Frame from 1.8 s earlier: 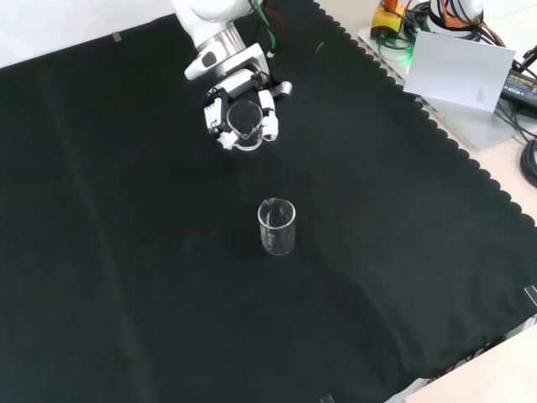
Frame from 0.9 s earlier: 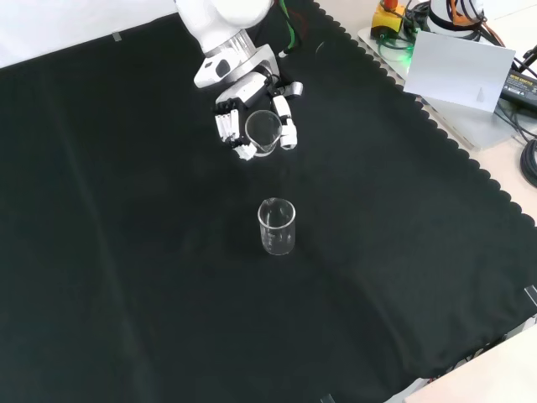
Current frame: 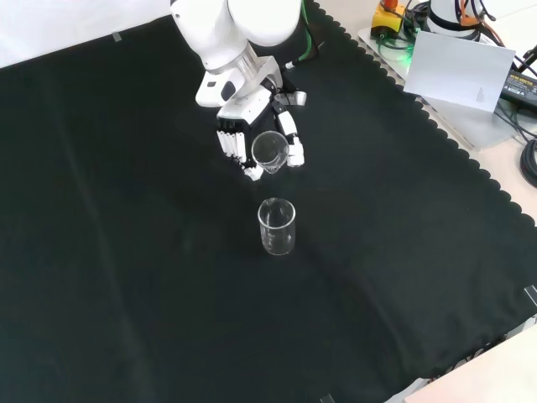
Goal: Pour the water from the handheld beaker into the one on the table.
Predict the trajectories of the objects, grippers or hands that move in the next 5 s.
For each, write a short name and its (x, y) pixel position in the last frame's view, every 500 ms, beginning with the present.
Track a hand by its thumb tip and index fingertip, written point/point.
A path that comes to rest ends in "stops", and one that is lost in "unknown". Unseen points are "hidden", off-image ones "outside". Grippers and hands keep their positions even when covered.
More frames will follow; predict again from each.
clear glass beaker: (269, 149) (272, 161) (270, 165) (268, 169) (270, 170) (273, 172) (275, 172) (278, 172) (280, 171) stops
white five-fingered robot hand: (294, 163)/(256, 177) (297, 175)/(258, 188) (295, 179)/(255, 192) (293, 183)/(253, 195) (295, 183)/(256, 195) (299, 186)/(259, 197) (301, 185)/(261, 197) (303, 184)/(263, 196) (305, 184)/(265, 196) stops

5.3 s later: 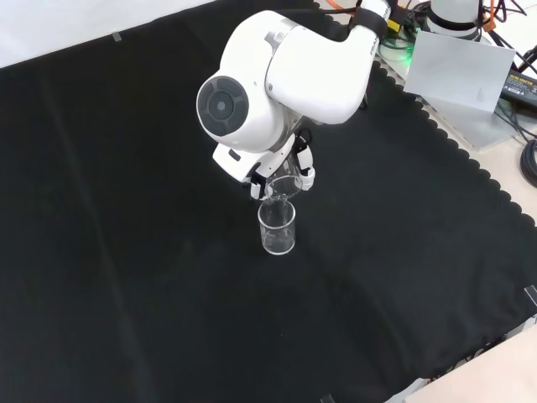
clear glass beaker: (282, 174) (283, 175) (285, 174) (287, 174) (287, 174) (289, 175) (289, 173) (287, 168) (283, 162) (279, 156) (272, 147)
white five-fingered robot hand: (305, 186)/(265, 197) (307, 186)/(266, 197) (309, 186)/(268, 196) (310, 186)/(269, 197) (310, 186)/(269, 197) (312, 188)/(271, 198) (312, 185)/(271, 195) (310, 181)/(269, 191) (308, 176)/(266, 186) (305, 170)/(263, 180) (299, 163)/(256, 173)

